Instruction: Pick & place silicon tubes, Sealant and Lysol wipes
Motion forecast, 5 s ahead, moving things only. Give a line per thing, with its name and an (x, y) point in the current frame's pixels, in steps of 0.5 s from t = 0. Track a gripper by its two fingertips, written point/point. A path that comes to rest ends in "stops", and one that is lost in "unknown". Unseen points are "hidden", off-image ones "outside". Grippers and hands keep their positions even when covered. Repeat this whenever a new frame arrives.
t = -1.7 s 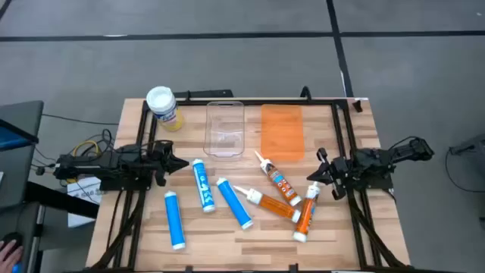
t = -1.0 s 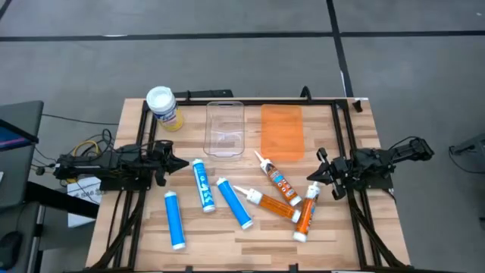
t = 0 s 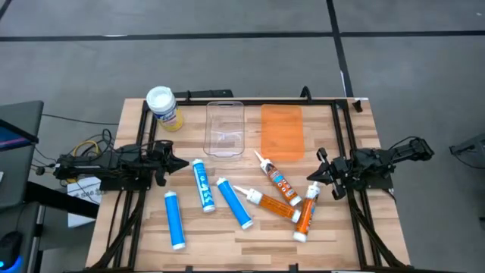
robot's right gripper: (307, 179)/(307, 179) (307, 179)/(307, 179) (308, 177)/(308, 177) (320, 155)/(320, 155) (317, 147)/(317, 147) (293, 141)/(293, 141) (288, 147)/(288, 147) (312, 179)/(312, 179) (301, 184)/(301, 184) (286, 180)/(287, 180) (282, 179)/(289, 175)

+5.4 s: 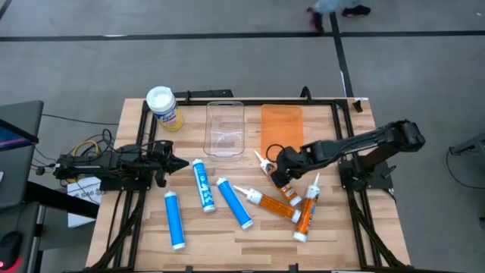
orange sealant tube with printed label: (280, 181) (277, 182) (276, 183) (275, 183) (275, 183) (276, 182) (278, 181) (279, 181) (277, 180) (279, 169) (284, 149)
robot's right gripper: (279, 180)/(288, 175) (275, 187)/(284, 182) (275, 187)/(284, 182) (275, 187)/(283, 181) (273, 187)/(282, 182) (272, 188)/(284, 181) (269, 189)/(283, 181) (272, 188)/(284, 182) (274, 186)/(282, 182) (266, 184)/(274, 180) (275, 167)/(284, 162)

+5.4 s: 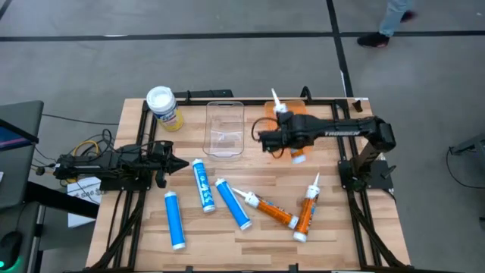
orange sealant tube with printed label: (289, 131) (287, 120) (291, 114) (295, 115) (297, 119) (298, 122) stops
robot's right gripper: (285, 135)/(295, 132) (283, 120)/(293, 119) (288, 119)/(298, 119) (293, 120)/(302, 119) (293, 124)/(302, 122) (294, 126)/(304, 124) (293, 126)/(303, 124) (292, 128)/(304, 125) (293, 125)/(306, 121) (297, 153)/(311, 146) (306, 195)/(323, 195)

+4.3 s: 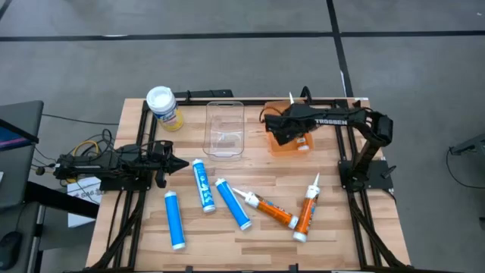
orange sealant tube with white nozzle: (307, 212) (307, 212) (307, 212) (307, 212) (308, 210) (309, 207) (311, 204) (306, 190) (299, 148) (288, 109) (284, 108)
robot's right gripper: (294, 135)/(306, 129) (303, 180)/(319, 177) (307, 204)/(323, 207) (304, 203)/(320, 206) (299, 202)/(313, 206) (302, 201)/(312, 204) (309, 195)/(318, 198) (300, 179)/(310, 181) (293, 140)/(303, 141) (281, 103)/(291, 103) (277, 103)/(286, 102)

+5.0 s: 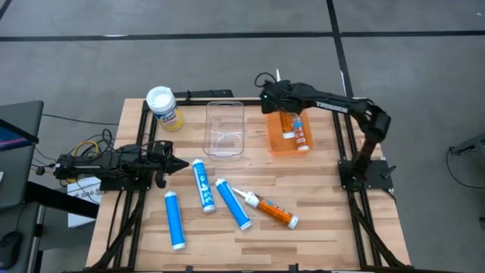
orange sealant tube with white nozzle: (284, 108) (286, 113) (287, 117) (289, 121) (290, 124) stops
robot's right gripper: (277, 103)/(286, 102) (276, 111)/(284, 109) (281, 113)/(289, 111) (283, 115)/(292, 114) (282, 115)/(293, 113) (280, 112)/(291, 108) (271, 159)/(280, 149) (261, 193)/(267, 182) (260, 210)/(266, 194) (261, 213)/(268, 194) (258, 215)/(264, 197)

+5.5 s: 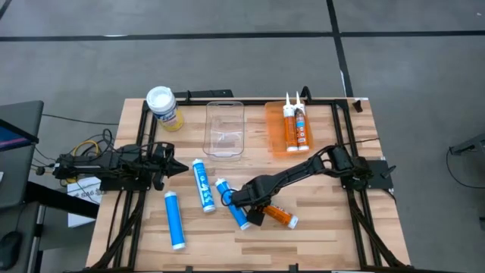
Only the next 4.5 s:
orange sealant tube with white nozzle: (269, 209) (271, 203) (275, 185) (277, 148) (274, 121) (274, 120) (274, 123) (276, 125) (278, 128) (282, 130)
robot's right gripper: (259, 214)/(265, 198) (262, 206)/(266, 197) (265, 189)/(272, 182) (270, 145)/(279, 141) (264, 115)/(272, 112) (267, 115)/(275, 113) (267, 119)/(276, 117) (268, 123)/(277, 120) (268, 123)/(279, 120) (274, 119)/(285, 115)

